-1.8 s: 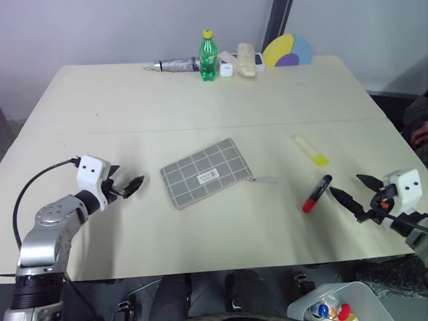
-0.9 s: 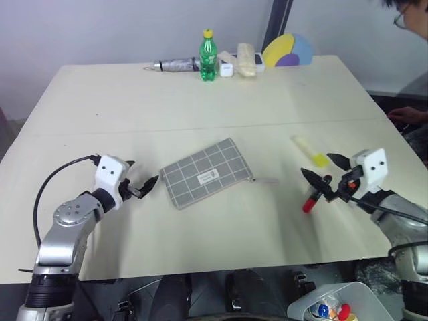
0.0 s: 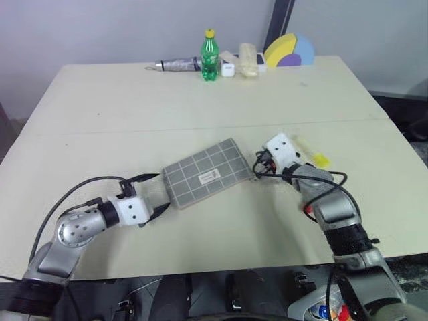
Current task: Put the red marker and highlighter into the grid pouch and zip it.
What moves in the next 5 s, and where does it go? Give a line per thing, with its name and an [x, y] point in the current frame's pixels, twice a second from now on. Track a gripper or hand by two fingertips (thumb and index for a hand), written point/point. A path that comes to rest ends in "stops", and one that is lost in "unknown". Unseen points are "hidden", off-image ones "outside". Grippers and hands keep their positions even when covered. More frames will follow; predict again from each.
gray grid pouch: [207, 173] [203, 175] [198, 176] [200, 163] [207, 153] [213, 150] [216, 148] [227, 148] [238, 146] [243, 143] [227, 134]
left gripper: [160, 174]/[171, 203] [175, 174]/[177, 207] [185, 186]/[183, 203] [189, 176]/[190, 181] [191, 162]/[196, 166] [193, 159]/[201, 162] [195, 155]/[203, 158] [205, 153]/[211, 157] [215, 148]/[221, 152] [220, 145]/[225, 149] [206, 137]/[214, 140]
right gripper: [258, 159]/[261, 156] [244, 159]/[246, 156] [235, 159]/[238, 156] [256, 137]/[258, 134] [261, 128]/[266, 125] [246, 138]/[254, 134] [232, 149]/[236, 146] [215, 165]/[218, 162] [212, 167]/[216, 164] [214, 169]/[218, 163] [245, 163]/[261, 141]

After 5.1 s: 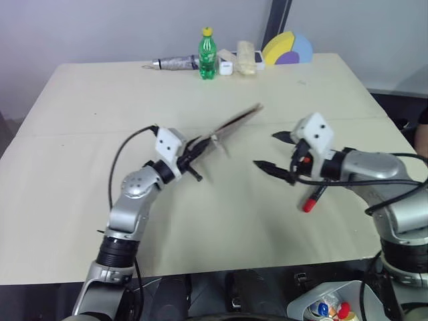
gray grid pouch: [223, 132] [215, 132] [221, 138] [225, 141] [227, 144] [226, 154] [230, 174] [235, 156] [245, 147] [246, 149] [247, 151]
yellow highlighter: hidden [311, 151] [298, 142] [280, 143] [273, 152] [266, 165] [247, 183] [246, 156] hidden hidden hidden
black marker with red cap: [317, 194] [317, 194] [317, 194] [317, 194] [317, 194] [317, 194] [317, 194] [317, 194] [317, 194] [308, 182] [299, 170]
left gripper: [203, 135]/[211, 138] [197, 136]/[203, 139] [203, 144]/[209, 147] [209, 149]/[215, 153] [212, 153]/[217, 156] [216, 166]/[219, 171] [224, 188]/[223, 194] [220, 165]/[224, 169] [230, 156]/[235, 160] [231, 159]/[236, 162] [232, 161]/[236, 165]
right gripper: [253, 161]/[272, 135] [304, 164]/[322, 152] [295, 155]/[309, 145] [282, 155]/[293, 147] [274, 164]/[285, 156] [268, 177]/[278, 166] [249, 195]/[256, 182] [289, 183]/[308, 160] [311, 196]/[341, 193] [308, 187]/[328, 183] [305, 178]/[316, 174]

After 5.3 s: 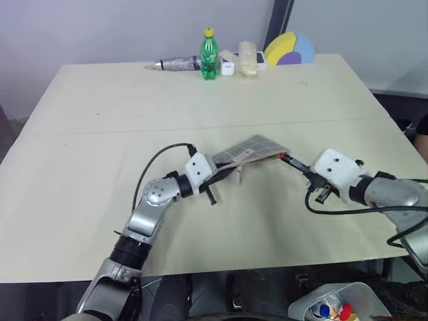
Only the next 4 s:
gray grid pouch: [247, 152] [250, 152] [252, 151] [254, 150] [260, 136] [261, 133] [255, 140] [253, 155] [257, 167]
black marker with red cap: [294, 162] [282, 159] [273, 154] [263, 148] hidden hidden hidden hidden hidden
left gripper: [232, 162]/[237, 167] [232, 160]/[238, 164] [232, 157]/[239, 161] [231, 154]/[239, 158] [233, 138]/[244, 142] [234, 134]/[245, 137] [230, 138]/[240, 142] [205, 147]/[217, 156] [175, 154]/[192, 171]
right gripper: [303, 173]/[308, 168] [292, 171]/[301, 158] [283, 168]/[297, 145] [275, 165]/[292, 132] [253, 155]/[269, 137] [247, 146]/[256, 141] [280, 135]/[283, 133] [307, 151]/[316, 141] [303, 189]/[322, 169]
human hand: outside outside outside [328, 317]/[319, 320] outside outside outside [316, 305]/[308, 314] [321, 302]/[312, 306]

